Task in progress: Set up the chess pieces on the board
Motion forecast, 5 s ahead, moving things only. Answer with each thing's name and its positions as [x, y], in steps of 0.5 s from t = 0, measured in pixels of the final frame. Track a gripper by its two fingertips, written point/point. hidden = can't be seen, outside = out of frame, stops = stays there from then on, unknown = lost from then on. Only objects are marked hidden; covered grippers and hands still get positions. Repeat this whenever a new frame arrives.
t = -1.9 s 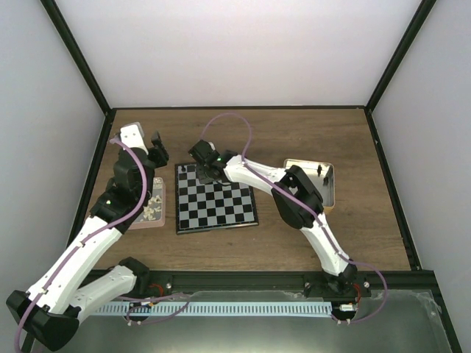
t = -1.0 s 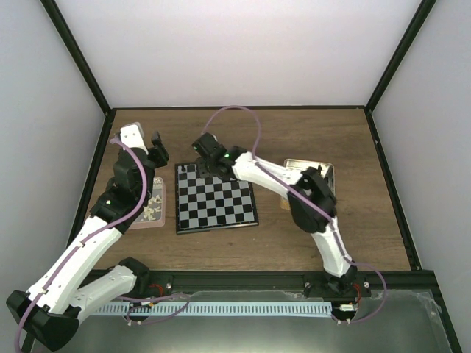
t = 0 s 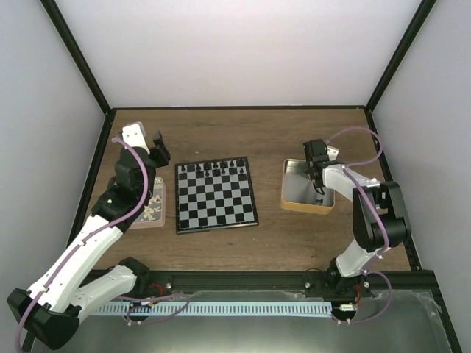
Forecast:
right gripper: [309, 175]/[313, 171] [311, 174]/[315, 171] [310, 172]/[312, 171] [291, 173]/[292, 170] [248, 191]/[248, 188] [234, 202]/[234, 199] [231, 204]/[230, 201] [228, 206]/[227, 204] [225, 208]/[224, 206] [222, 211]/[222, 208] [221, 214]/[221, 211]

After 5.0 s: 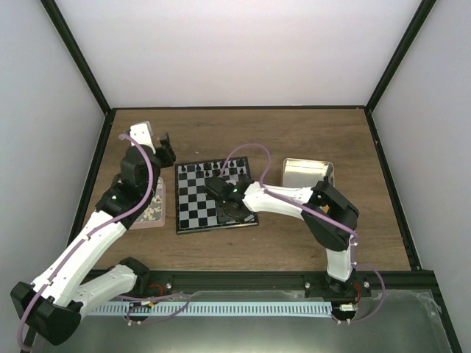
left gripper: [164, 135]/[168, 134] [165, 135]/[168, 134] [166, 135]/[169, 134] [170, 136]/[173, 135] [215, 151]/[214, 155] [227, 167]/[226, 172] [229, 170]/[228, 173] [200, 168]/[200, 171] [199, 176]/[201, 177] stops
right gripper: [221, 214]/[221, 211] [223, 215]/[223, 212] [224, 215]/[224, 213] [225, 213]/[225, 211] [223, 184]/[224, 181] [225, 176]/[227, 175] [221, 181]/[234, 172] [222, 187]/[238, 177] [225, 190]/[241, 181] stops

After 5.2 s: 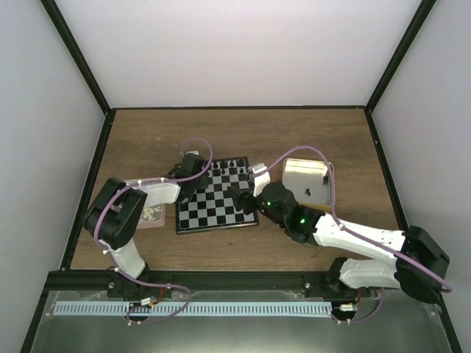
black chess pawn: [308, 192] hidden hidden hidden hidden hidden hidden hidden [260, 184] [243, 190] [237, 200]
left gripper: [198, 176]/[201, 176] [191, 163]/[197, 164] [186, 149]/[191, 149] [188, 152]/[193, 152] [188, 152]/[194, 153] [188, 152]/[194, 153] [190, 152]/[196, 153] [216, 167]/[218, 171] [232, 180]/[234, 185] [235, 188]/[236, 195] [234, 192]/[235, 200]
right gripper: [227, 190]/[242, 182] [253, 183]/[264, 174] [281, 175]/[288, 166] [292, 184]/[298, 176] [296, 193]/[302, 187] [297, 188]/[301, 185] [296, 183]/[298, 181] [277, 180]/[279, 178] [259, 181]/[259, 178] [243, 187]/[242, 184] [236, 188]/[235, 184]

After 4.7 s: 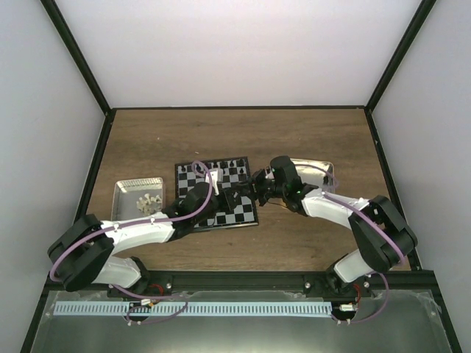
black chess pawn: [236, 193] [238, 205] [239, 210] hidden hidden hidden hidden hidden hidden [191, 176] [191, 176]
left gripper: [235, 191]/[237, 199] [233, 193]/[234, 201] [240, 197]/[241, 206] [240, 206]/[238, 212] [240, 209]/[238, 212] [231, 203]/[230, 205] [200, 184]/[203, 185] [190, 177]/[193, 178] [189, 177]/[193, 178] [189, 169]/[194, 171] [188, 166]/[194, 168]
right gripper: [236, 190]/[235, 187] [235, 186]/[235, 181] [250, 183]/[252, 178] [275, 182]/[278, 176] [277, 184]/[280, 177] [278, 183]/[281, 176] [278, 184]/[281, 177] [279, 186]/[282, 179] [281, 186]/[284, 179] [296, 183]/[300, 177] [304, 181]/[308, 175]

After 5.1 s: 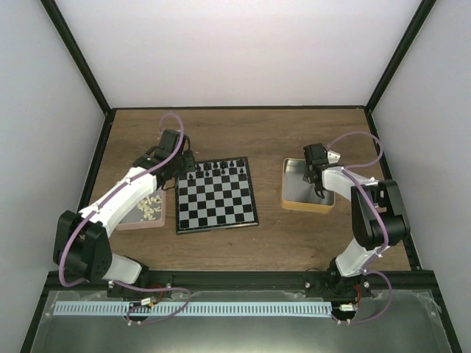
left gripper: [188, 166]/[194, 168] [188, 166]/[194, 168] [188, 166]/[194, 168] [188, 166]/[194, 168] [194, 163]/[198, 167] [218, 161]/[219, 166] [240, 160]/[239, 166] [245, 170]/[245, 174] [245, 165]/[244, 172] [246, 166]/[244, 173] [246, 170]/[244, 174]
right gripper: [304, 180]/[309, 175] [305, 180]/[311, 176] [304, 179]/[309, 175] [309, 177]/[311, 175] [306, 174]/[308, 172] [276, 175]/[277, 172] [249, 176]/[249, 173] [247, 174]/[247, 171] [245, 170]/[245, 167] [244, 172]/[244, 169] [244, 174]/[244, 172]

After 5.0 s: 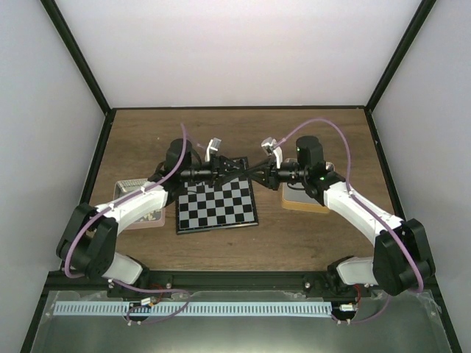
black chess pawn: [244, 173] [242, 175] [241, 176] [238, 176] hidden hidden hidden hidden hidden [183, 176] [183, 176]
left gripper: [246, 170]/[244, 174] [244, 172]/[244, 175] [244, 173]/[244, 176] [238, 174]/[237, 176] [197, 174]/[198, 176] [183, 175]/[186, 176] [182, 176]/[185, 176] [181, 176]/[185, 176] [180, 176]/[186, 176] [183, 169]/[188, 170] [186, 148]/[191, 150]
right gripper: [244, 174]/[244, 171] [243, 177]/[243, 174] [242, 179]/[242, 176] [243, 179]/[250, 168] [251, 176]/[260, 168] [250, 175]/[259, 168] [249, 176]/[258, 168] [248, 176]/[257, 169] [248, 176]/[257, 169] [254, 171]/[260, 165] [289, 171]/[297, 160]

